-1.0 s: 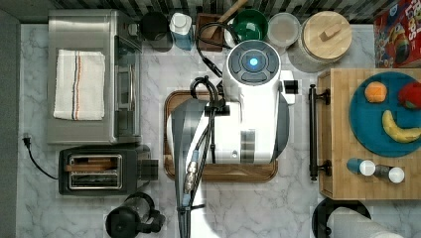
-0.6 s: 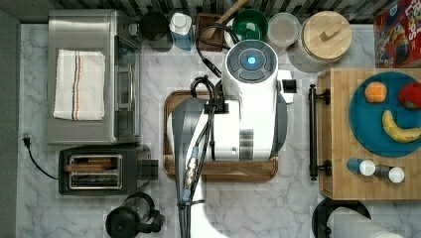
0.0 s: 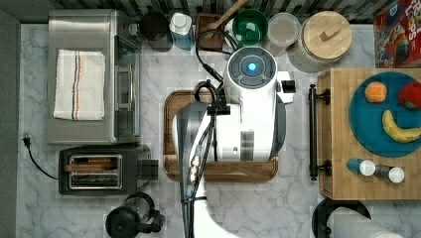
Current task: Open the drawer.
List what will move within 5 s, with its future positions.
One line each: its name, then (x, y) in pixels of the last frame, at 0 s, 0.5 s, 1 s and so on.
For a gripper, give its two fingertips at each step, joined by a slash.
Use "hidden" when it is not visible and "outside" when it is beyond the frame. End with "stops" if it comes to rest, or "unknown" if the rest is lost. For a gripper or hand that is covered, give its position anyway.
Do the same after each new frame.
gripper: (262, 120)/(235, 101) (273, 117)/(242, 110) (299, 119)/(268, 118) (326, 119)/(295, 117) (337, 115)/(304, 114) (334, 108)/(303, 108) (330, 113)/(300, 114) (331, 129)/(303, 129) (328, 133)/(299, 133) (325, 133)/(297, 131) (322, 134)/(295, 128)

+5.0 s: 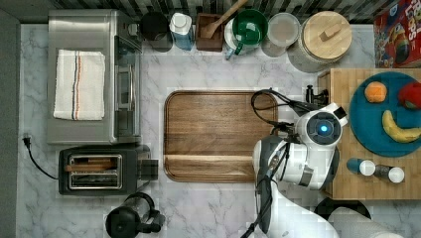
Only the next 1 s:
wooden drawer with black handle: (370, 133) (343, 134) (315, 134)
gripper: (322, 134)/(295, 128) (290, 127)/(264, 120) (255, 127)/(230, 124)

